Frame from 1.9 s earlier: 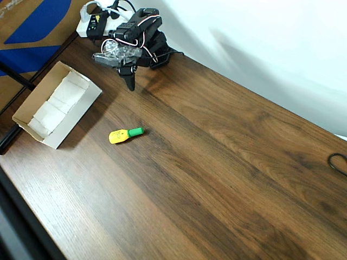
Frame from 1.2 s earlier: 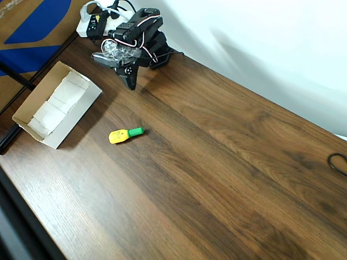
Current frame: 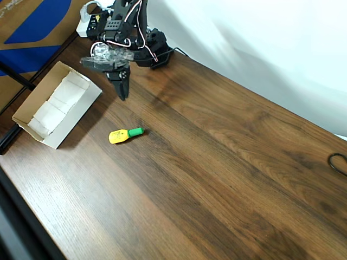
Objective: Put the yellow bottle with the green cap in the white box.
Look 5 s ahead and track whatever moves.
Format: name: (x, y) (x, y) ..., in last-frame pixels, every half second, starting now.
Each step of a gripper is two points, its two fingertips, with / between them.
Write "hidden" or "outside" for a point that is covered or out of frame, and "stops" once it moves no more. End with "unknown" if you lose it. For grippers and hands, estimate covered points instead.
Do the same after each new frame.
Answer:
black robot gripper: (123, 100)/(127, 97) (131, 114)/(134, 107) (133, 109)/(137, 100) (134, 116)/(137, 105) (137, 125)/(139, 113) (139, 130)/(141, 117) (142, 132)/(143, 120) (141, 133)/(142, 120) (145, 131)/(144, 118) (140, 129)/(139, 117) (133, 128)/(132, 116)

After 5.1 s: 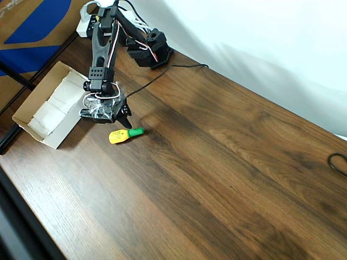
yellow bottle with green cap: (125, 135) (125, 135) (125, 135) (124, 132) (113, 123) (99, 112) (85, 101) (73, 94) (60, 87) (65, 100) (68, 102)
black robot gripper: (131, 128)/(131, 115) (134, 135)/(134, 121) (136, 140)/(136, 126) (135, 135)/(136, 126) (123, 126)/(125, 120) (108, 117)/(113, 111) (94, 107)/(100, 103) (77, 101)/(84, 98) (59, 95)/(68, 93) (46, 97)/(65, 93) (68, 93)/(75, 92)

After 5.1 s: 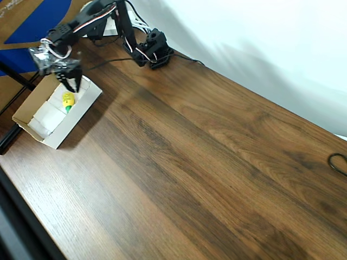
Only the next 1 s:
black robot gripper: (74, 92)/(78, 92) (89, 88)/(92, 88) (108, 95)/(111, 95)

